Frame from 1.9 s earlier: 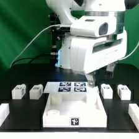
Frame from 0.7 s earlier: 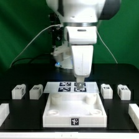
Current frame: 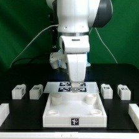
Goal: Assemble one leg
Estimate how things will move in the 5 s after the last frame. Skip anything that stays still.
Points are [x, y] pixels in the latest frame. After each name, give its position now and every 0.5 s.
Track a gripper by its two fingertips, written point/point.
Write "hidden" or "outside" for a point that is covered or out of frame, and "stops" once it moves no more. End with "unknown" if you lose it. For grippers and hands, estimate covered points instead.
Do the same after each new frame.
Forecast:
white square tabletop: [74, 110] [74, 110] [75, 112] [76, 112] [85, 114] [101, 119] [106, 121] stops
gripper: [74, 91]/[72, 83] [73, 104]/[71, 95] [72, 101]/[71, 98] [71, 100]/[71, 99] [75, 100]/[75, 99] [94, 105]/[94, 104] [98, 108]/[98, 107] [98, 112]/[97, 104] [98, 114]/[96, 103] [98, 111]/[98, 100] [108, 96]/[118, 89]

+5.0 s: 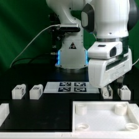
white table leg with tags: [124, 92] [124, 92] [124, 92] [124, 92] [124, 92] [124, 92] [126, 92] [126, 92] [126, 89] [127, 80] [128, 72]
gripper: [108, 96]/[118, 89] [110, 93]/[128, 88] [123, 91]/outside [121, 87]/outside [119, 87]/[138, 85] [118, 92]/[136, 90] [121, 92]/[132, 91] [123, 92]/[131, 91] [123, 86]/[131, 85] [123, 67]/[132, 66] [122, 70]/[132, 68]

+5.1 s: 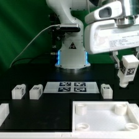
white table leg with tags: [128, 70] [115, 79] [124, 89] [133, 98] [133, 106] [133, 112] [132, 113] [132, 114] [132, 114] [132, 114] [133, 113]
gripper: [122, 68]/[132, 66] [108, 70]/[119, 70] [112, 84]/[123, 83] [127, 94]/[138, 92] [127, 103]/[137, 100] [125, 110]/[136, 108] [125, 111]/[136, 108] [118, 112]/outside [118, 112]/outside [121, 98]/outside [120, 105]/outside

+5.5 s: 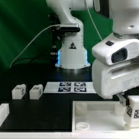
white square tabletop: [106, 120] [106, 120] [106, 120] [106, 118] [106, 115] [106, 114] [106, 117] [105, 119] [105, 120] stops
white table leg with tags: [134, 113] [133, 114] [133, 114] [132, 112] [131, 110] [131, 109] [130, 111] [130, 112] [131, 113] [132, 114] [133, 114]
gripper: [128, 104]/outside [126, 105]/outside [116, 111]/outside [123, 108]/[135, 104] [123, 105]/[135, 101] [123, 105]/[135, 101] [124, 105]/[136, 103] [124, 104]/[137, 106] [135, 105]/outside [131, 104]/outside [122, 105]/outside

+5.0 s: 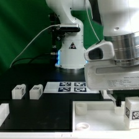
gripper: [122, 105]/outside [120, 112]/outside [127, 110]/outside [124, 107]/[132, 111] [124, 106]/outside [122, 107]/outside [127, 109]/outside [129, 107]/outside [126, 106]/[135, 109] [127, 104]/[138, 111] [120, 107]/outside

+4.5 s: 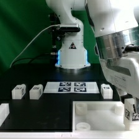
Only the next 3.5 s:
gripper: [127, 104]/[138, 111] [120, 107]/outside [119, 111]/outside [126, 110]/outside [126, 109]/outside [127, 106]/[136, 110] [133, 106]/[134, 111] [133, 106]/[131, 111]

